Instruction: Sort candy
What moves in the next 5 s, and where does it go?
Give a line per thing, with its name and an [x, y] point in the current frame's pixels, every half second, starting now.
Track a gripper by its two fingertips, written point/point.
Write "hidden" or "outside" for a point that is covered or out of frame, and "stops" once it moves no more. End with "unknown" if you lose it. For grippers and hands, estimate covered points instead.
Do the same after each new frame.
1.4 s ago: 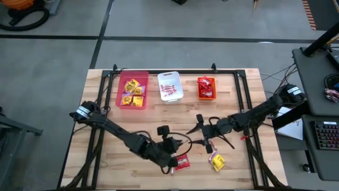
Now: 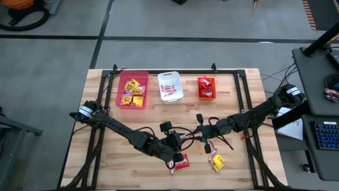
pink and white candy roll: [186, 136] [186, 136] [185, 135] [185, 133] [185, 129] [180, 110] [174, 91] [170, 84] stops
robot's left gripper: [185, 134]/[186, 138] [184, 133]/[185, 134] [183, 133]/[183, 133] [185, 132]/[186, 133] [185, 130]/[185, 132] [170, 120]/[173, 125] [160, 123]/[160, 126] [148, 117]/[148, 119] stops
robot's right gripper: [186, 138]/[186, 137] [186, 137]/[186, 137] [186, 137]/[185, 131] [185, 135]/[184, 127] [184, 132]/[184, 131] [181, 110]/[181, 109] [176, 90]/[176, 89] [169, 79]/[170, 78] [166, 78]/[168, 74] [168, 100]/[168, 96] [185, 136]/[185, 131]

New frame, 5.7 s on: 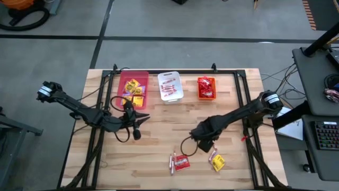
pink and white candy roll: [175, 158] [175, 158] [175, 158] [175, 158] [175, 158] [174, 158] [176, 143] [175, 140] stops
red candy packet: [182, 162] [182, 162] [182, 162] [182, 162] [182, 162] [181, 162] [183, 146] stops
robot's left gripper: [149, 115]/[150, 116] [149, 118]/[150, 120] [149, 118]/[150, 120] [149, 118]/[150, 120] [149, 118]/[150, 120] [151, 120]/[151, 121] [152, 121]/[153, 122] stops
robot's right gripper: [210, 143]/[213, 137] [220, 150]/[225, 146] [217, 158]/[222, 154] [212, 148]/[216, 143] [188, 158]/[187, 151] [184, 160]/[183, 156] [187, 144]/[187, 143] [187, 146]/[186, 141] [186, 152]/[186, 141] [186, 149]/[186, 143] [187, 148]/[187, 144]

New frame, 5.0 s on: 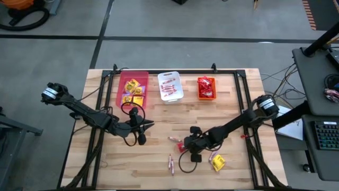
red candy packet: [184, 147] [189, 134] [202, 89] [204, 83] [202, 79] [201, 79] [202, 80] stops
robot's left gripper: [154, 122]/[154, 123] [154, 126]/[154, 127] [154, 126]/[154, 127] [154, 126]/[154, 127] [154, 126]/[154, 127] [154, 126]/[154, 127] [154, 126]/[154, 127] [154, 126]/[154, 127] [154, 126]/[154, 127] [154, 126]/[154, 127] [161, 134]/[161, 138]
robot's right gripper: [187, 148]/[187, 144] [191, 135]/[191, 133] [203, 94]/[205, 92] [207, 85]/[209, 84] [206, 87]/[210, 84] [205, 84]/[210, 80] [198, 80]/[202, 78] [200, 82]/[202, 81] [202, 82]/[205, 80] [202, 87]/[204, 85] [201, 116]/[203, 112]

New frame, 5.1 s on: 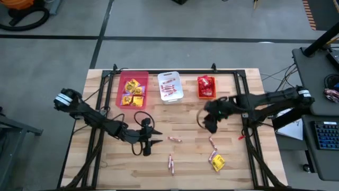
pink and white candy roll: [175, 140] [175, 140] [175, 140] [174, 140] [169, 139] [167, 135] [169, 134] [169, 133] [167, 127] [167, 100] [167, 85]
robot's left gripper: [162, 134]/[162, 140] [171, 137]/[171, 144] [173, 136]/[173, 142] [172, 140]/[172, 140] [166, 140]/[166, 140] [163, 134]/[163, 135] [167, 135]/[167, 135] [167, 134]/[167, 134] [165, 129]/[166, 135] [152, 119]/[154, 125] [147, 114]/[149, 120]
robot's right gripper: [203, 122]/[204, 118] [198, 140]/[199, 136] [193, 143]/[194, 139] [180, 143]/[181, 139] [175, 141]/[175, 136] [173, 136]/[173, 131] [167, 134]/[168, 129] [167, 134]/[167, 131] [166, 126]/[167, 124] [171, 83]/[172, 82] [163, 81]/[165, 79]

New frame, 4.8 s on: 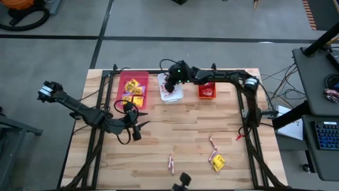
pink and white candy roll: [212, 143] [212, 143] [212, 143] [212, 143] [212, 143] [211, 145] hidden [177, 88] [177, 88] stops
robot's left gripper: [148, 115]/[150, 121] [146, 115]/[148, 120] [147, 120]/[149, 125] [147, 130]/[148, 135] [148, 131]/[150, 136] [149, 129]/[151, 134] [151, 127]/[151, 134] [150, 120]/[152, 127] [150, 118]/[152, 125] [150, 118]/[152, 125] [153, 127]/[154, 133]
robot's right gripper: [165, 79]/[166, 78] [167, 84]/[171, 80] [184, 123]/[186, 119] [204, 147]/[208, 141] [212, 145]/[216, 140] [209, 145]/[209, 144] [193, 132]/[193, 132] [169, 82]/[169, 81] [173, 73]/[173, 73] [172, 75]/[173, 72] [176, 90]/[177, 86]

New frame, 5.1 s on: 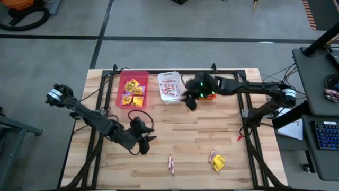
pink and white candy roll: [173, 167] [173, 167] [173, 167] hidden hidden hidden [162, 154] [153, 132] [151, 119] [159, 117] [165, 118]
robot's left gripper: [154, 131]/[156, 136] [163, 146]/[166, 151] [167, 154]/[171, 159] [168, 156]/[172, 160] [166, 155]/[168, 158] [164, 154]/[164, 155] [161, 149]/[161, 149] [155, 132]/[155, 132] [154, 116]/[154, 116] [160, 118]/[160, 118] [168, 119]/[168, 119]
robot's right gripper: [179, 98]/[180, 94] [195, 135]/[196, 131] [208, 151]/[209, 146] [211, 154]/[211, 149] [210, 153]/[210, 148] [209, 151]/[209, 146] [203, 144]/[203, 139] [190, 141]/[189, 136] [181, 122]/[182, 117] [171, 125]/[171, 120] [168, 127]/[167, 120]

